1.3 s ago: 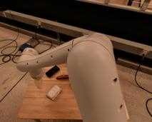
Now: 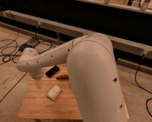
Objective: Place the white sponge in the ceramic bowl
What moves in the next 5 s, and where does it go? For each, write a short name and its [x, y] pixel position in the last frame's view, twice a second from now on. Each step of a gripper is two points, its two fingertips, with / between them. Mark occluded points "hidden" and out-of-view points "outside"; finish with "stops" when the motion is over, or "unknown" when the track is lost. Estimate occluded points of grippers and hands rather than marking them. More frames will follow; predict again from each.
robot's right gripper: [41, 89]/[46, 73] [41, 89]/[46, 73] [41, 89]/[46, 73] [41, 89]/[46, 73] [42, 89]/[46, 73] [44, 90]/[51, 75] [44, 95]/[51, 81] [49, 98]/[56, 84] [48, 100]/[56, 86] [51, 99]/[56, 91] [55, 95]/[55, 94]

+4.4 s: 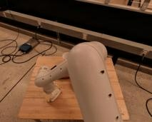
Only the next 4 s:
white sponge: [54, 94] [56, 91] [58, 88] [60, 85] [67, 83] [75, 81] [81, 79] [84, 78] [85, 78]
robot's right gripper: [51, 100]/[56, 90] [54, 96]/[55, 95] [56, 91]/[56, 90] [60, 86]/[60, 85] [66, 83]/[66, 82] [73, 81]/[74, 80] [79, 81]/[83, 76] [78, 83]/[88, 72] [78, 83]/[88, 71]

